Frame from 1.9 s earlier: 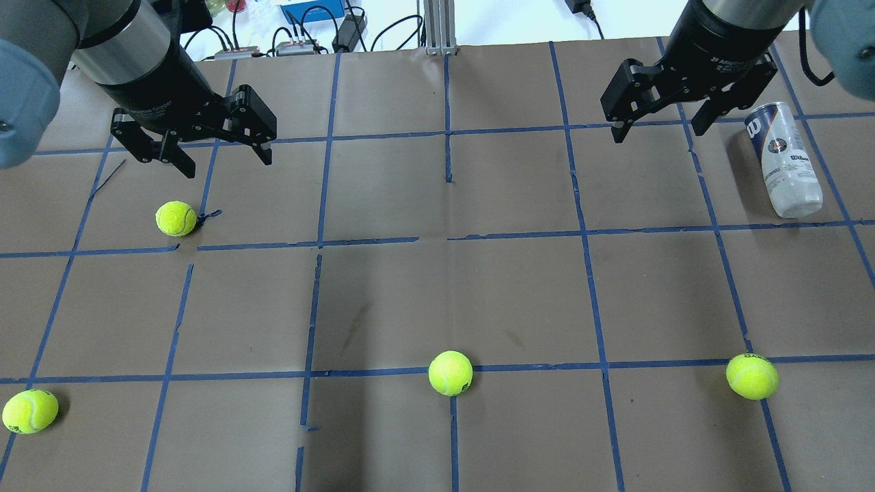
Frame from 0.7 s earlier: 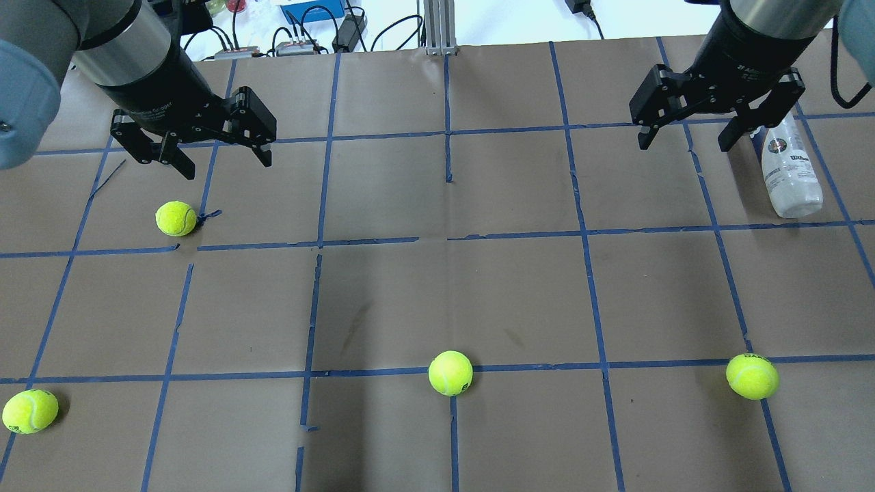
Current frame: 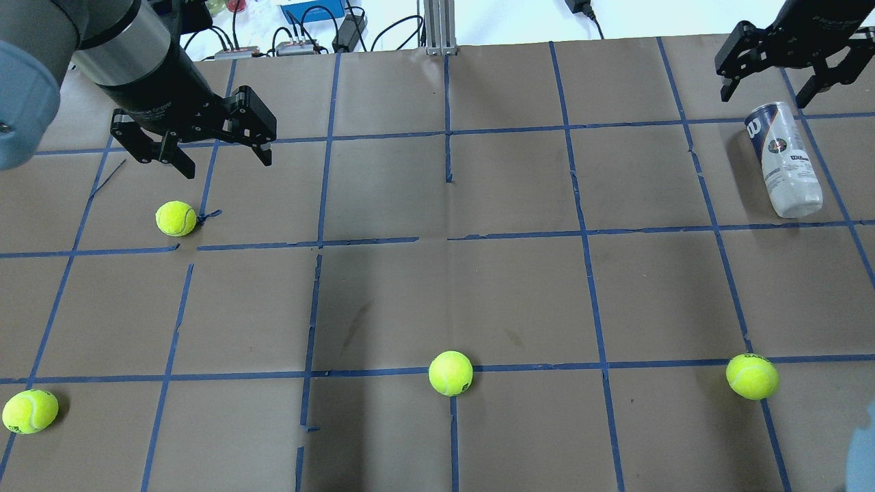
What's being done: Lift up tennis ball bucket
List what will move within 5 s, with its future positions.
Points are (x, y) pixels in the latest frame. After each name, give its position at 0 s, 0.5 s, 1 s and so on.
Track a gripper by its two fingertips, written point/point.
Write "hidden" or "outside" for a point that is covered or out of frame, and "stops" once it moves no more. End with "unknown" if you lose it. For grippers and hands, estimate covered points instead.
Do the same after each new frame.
white and blue tennis ball can: (783, 159) (783, 159) (783, 159) (783, 159) (783, 159) (781, 160) (778, 161) (772, 155) (745, 131) (602, 116) (494, 142)
robot's right gripper: (729, 98)/(800, 104) (809, 91)/outside (842, 117)/outside (846, 135)/outside (822, 122)/outside (787, 134)/(836, 139) (759, 154)/(802, 160) (755, 162)/(795, 166) (728, 133)/(749, 132) (593, 115)/(607, 103) (477, 155)/(483, 136)

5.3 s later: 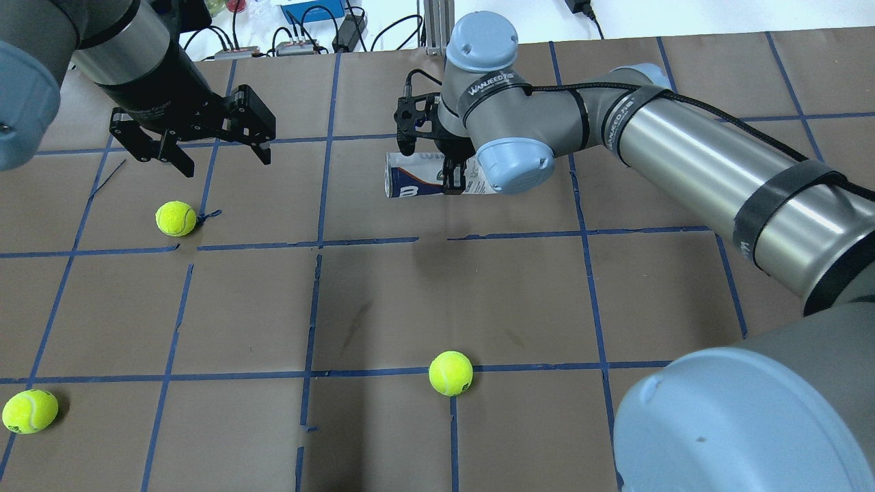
white and blue tennis ball can: (444, 174) (433, 215) (433, 215) (433, 215) (433, 215) (433, 215) (433, 215) (436, 217) (438, 217) (438, 208) (412, 184)
robot's left gripper: (195, 171)/(266, 159) (195, 171)/(265, 159) (197, 174)/(267, 164) (212, 189)/(272, 173) (292, 238)/(335, 215) (344, 234)/(375, 210) (374, 227)/(397, 201) (386, 222)/(404, 198) (391, 214)/(403, 197) (398, 197)/(400, 194) (385, 162)/(387, 160)
robot's right gripper: (449, 190)/(449, 168) (444, 219)/(438, 185) (459, 201)/(455, 156) (586, 136)/(598, 87) (687, 106)/(716, 58) (679, 97)/(724, 60) (628, 95)/(691, 73) (612, 105)/(684, 93) (616, 131)/(692, 122) (637, 156)/(716, 149) (644, 156)/(722, 152)

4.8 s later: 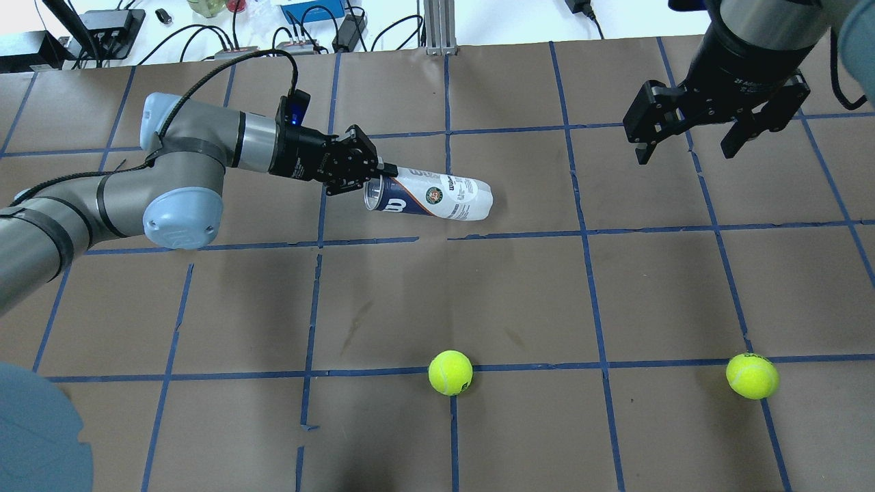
white and blue tennis ball can: (428, 193) (376, 163) (324, 133) (338, 136) (361, 139) (367, 139) (375, 137) stops
robot's left gripper: (394, 175)/(396, 173) (356, 132)/(358, 130) (320, 102)/(324, 102) (339, 110)/(342, 110) (368, 119)/(371, 120) (375, 123)/(377, 124) (383, 127)/(394, 132) (357, 103)/(403, 125) (307, 108)/(364, 122) (233, 143)/(298, 145) (203, 153)/(271, 152)
robot's right gripper: (643, 158)/(722, 152) (645, 152)/(723, 147) (646, 149)/(724, 144) (644, 146)/(723, 141) (645, 144)/(724, 139) (645, 144)/(724, 139) (645, 145)/(724, 140) (629, 147)/(704, 141) (623, 144)/(698, 140) stops

